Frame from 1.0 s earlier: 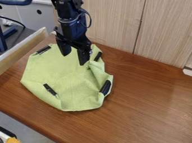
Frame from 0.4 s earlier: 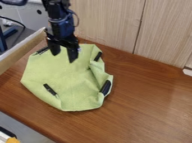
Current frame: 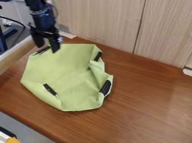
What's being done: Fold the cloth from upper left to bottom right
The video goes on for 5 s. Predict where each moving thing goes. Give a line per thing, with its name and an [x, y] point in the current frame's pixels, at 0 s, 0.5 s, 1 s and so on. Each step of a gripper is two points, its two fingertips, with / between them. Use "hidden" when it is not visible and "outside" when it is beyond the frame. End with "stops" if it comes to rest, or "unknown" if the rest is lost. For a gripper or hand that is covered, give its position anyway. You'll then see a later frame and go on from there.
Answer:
green cloth with black tape: [68, 76] [68, 76] [68, 76] [68, 76] [71, 78] [72, 78] [75, 77] [84, 82] [91, 87] [91, 89] [91, 89]
black robot gripper: [40, 46]/[56, 52] [38, 48]/[51, 53] [36, 51]/[46, 55] [33, 53]/[41, 56] [34, 53]/[38, 56] [40, 52]/[44, 55] [55, 42]/[59, 44] [77, 58]/[82, 61] [90, 81]/[94, 84] [92, 94]/[96, 99] [91, 93]/[100, 104]

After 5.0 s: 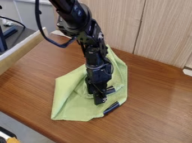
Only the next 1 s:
black robot gripper: [91, 93]/[100, 104] [90, 83]/[102, 99] [95, 72]/[106, 89]

